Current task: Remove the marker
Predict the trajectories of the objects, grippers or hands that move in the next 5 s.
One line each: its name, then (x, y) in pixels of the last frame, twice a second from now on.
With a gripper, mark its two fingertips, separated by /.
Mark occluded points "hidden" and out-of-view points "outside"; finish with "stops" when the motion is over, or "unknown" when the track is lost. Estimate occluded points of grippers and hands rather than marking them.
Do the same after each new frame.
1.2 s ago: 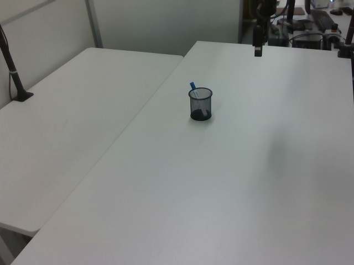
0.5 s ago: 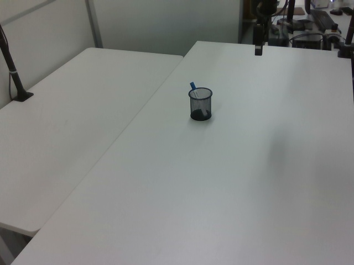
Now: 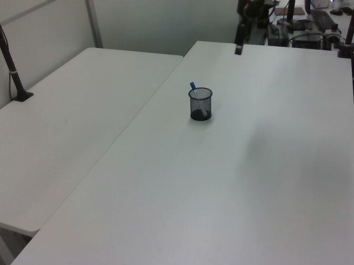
blue and white marker: (199, 99) (199, 99) (199, 99) (199, 100) (199, 98) (197, 79) (196, 68) (199, 88) (202, 115) (202, 131) (203, 136)
gripper: (245, 42)/(238, 54) (216, 56)/(206, 67) (203, 71)/(193, 78) (197, 83)/(190, 88) (193, 84)/(191, 87) (188, 67)/(186, 69) (192, 43)/(189, 45) (189, 72)/(187, 75) (190, 102)/(188, 105) (192, 113)/(188, 118) (194, 100)/(183, 114)

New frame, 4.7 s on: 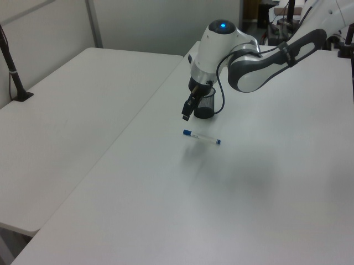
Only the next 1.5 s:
gripper: (193, 109)/(186, 119) (203, 90)/(192, 105) (232, 61)/(223, 74) (267, 43)/(261, 54)

